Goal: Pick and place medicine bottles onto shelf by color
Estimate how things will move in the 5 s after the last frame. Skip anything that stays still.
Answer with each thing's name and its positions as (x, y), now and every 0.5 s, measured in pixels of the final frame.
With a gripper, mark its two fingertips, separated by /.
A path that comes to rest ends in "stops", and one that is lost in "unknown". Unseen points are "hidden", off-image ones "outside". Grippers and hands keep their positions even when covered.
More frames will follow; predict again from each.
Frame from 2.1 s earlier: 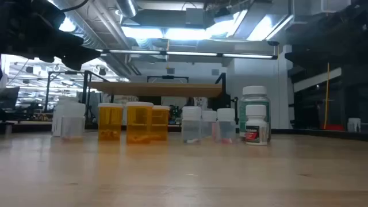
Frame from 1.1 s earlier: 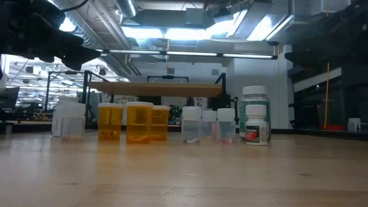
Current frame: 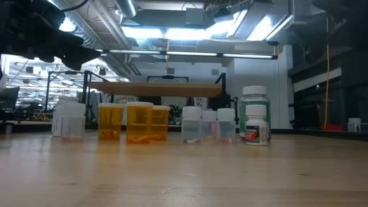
small white bottle with red and black label: (256, 125) (256, 125) (256, 125) (256, 125) (256, 125) (248, 115) (233, 101) (218, 89) (206, 79) stops
clear pill bottle with white cap: (226, 126) (226, 126) (226, 126) (226, 126) (226, 126) (224, 126) (221, 126) (218, 126) stops
robot's right gripper: (309, 5)/(289, 28) (273, 27)/(263, 47) (245, 45)/(232, 56) (258, 94)/(246, 97) (252, 122)/(244, 118) (248, 121)/(243, 119) (206, 47)/(204, 48) (201, 50)/(202, 50) (204, 75)/(206, 75) (204, 75)/(207, 76) (217, 41)/(220, 48)

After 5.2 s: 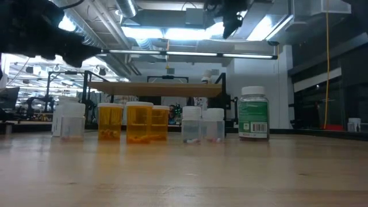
white medicine bottle: (66, 117) (66, 117) (66, 117) (66, 117) (66, 117) (66, 117) (66, 117) (91, 88) (123, 50) (125, 56) (119, 75)
robot's left gripper: (99, 47)/(82, 35) (85, 59)/(79, 49) (70, 79)/(61, 75) (69, 88)/(60, 86) (70, 94)/(66, 92) (70, 101)/(67, 101) (72, 106)/(71, 107) (71, 102)/(70, 101) (128, 29)/(131, 26) (122, 58)/(126, 57) (118, 70)/(122, 70)
robot's right gripper: (223, 28)/(224, 40) (241, 31)/(240, 43) (240, 61)/(243, 70) (234, 60)/(236, 69) (232, 56)/(233, 67) (231, 56)/(232, 66) stops

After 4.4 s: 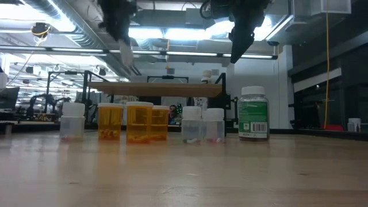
white medicine bottle: (126, 52) (120, 71) (118, 76) stops
robot's left gripper: (125, 48)/(128, 47) (120, 71)/(124, 70) (116, 70)/(123, 70) (126, 49)/(132, 49) (111, 36)/(111, 29) (81, 18)/(81, 6) (70, 43)/(72, 32) (80, 48)/(81, 37) (88, 44)/(89, 33) stops
robot's right gripper: (229, 55)/(230, 65) (229, 55)/(230, 66) (229, 55)/(230, 66) (229, 55)/(230, 66) (230, 56)/(233, 67) (198, 58)/(198, 67) (229, 77)/(227, 80) (257, 67)/(252, 69) (249, 81)/(247, 84) (247, 91)/(246, 91) (246, 98)/(246, 97)

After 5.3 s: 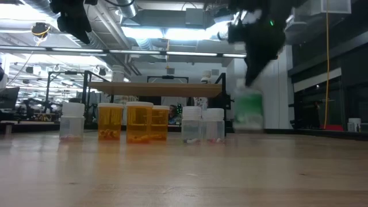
large bottle with green label: (248, 106) (190, 22) (193, 51) (208, 61) (208, 62) (207, 62) (207, 62) (204, 63) (189, 69) (187, 71) (183, 71)
robot's right gripper: (241, 86)/(241, 89) (195, 4)/(197, 7) (196, 37)/(199, 37) (207, 48)/(210, 49) (205, 46)/(208, 47) (202, 33)/(207, 34) (215, 57)/(222, 58) (209, 59)/(212, 59) (192, 66)/(194, 66) stops

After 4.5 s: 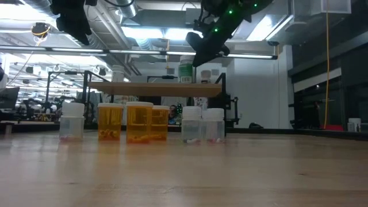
large bottle with green label: (187, 71) (183, 71) (179, 72) stops
robot's right gripper: (192, 67)/(194, 67) (191, 66)/(193, 66) (185, 69)/(187, 69) (181, 67)/(183, 68) (175, 33)/(175, 36) (195, 43)/(195, 46) (196, 68)/(195, 76) (200, 104)/(205, 105) (199, 103)/(205, 104) (200, 106)/(209, 107) (197, 112)/(208, 112)

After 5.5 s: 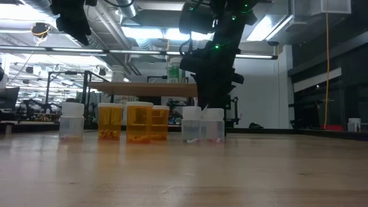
clear pill bottle with white cap: (209, 125) (210, 125) (208, 118) (207, 104) (208, 85) (208, 75) stops
robot's right gripper: (196, 111)/(207, 111) (200, 116)/(211, 116) (202, 117)/(209, 118) (182, 67)/(186, 68) (202, 62)/(206, 63) (204, 66)/(208, 68) (203, 68)/(207, 71) (200, 49)/(207, 54) (213, 41)/(214, 48) (212, 79)/(212, 84) (203, 83)/(206, 85)

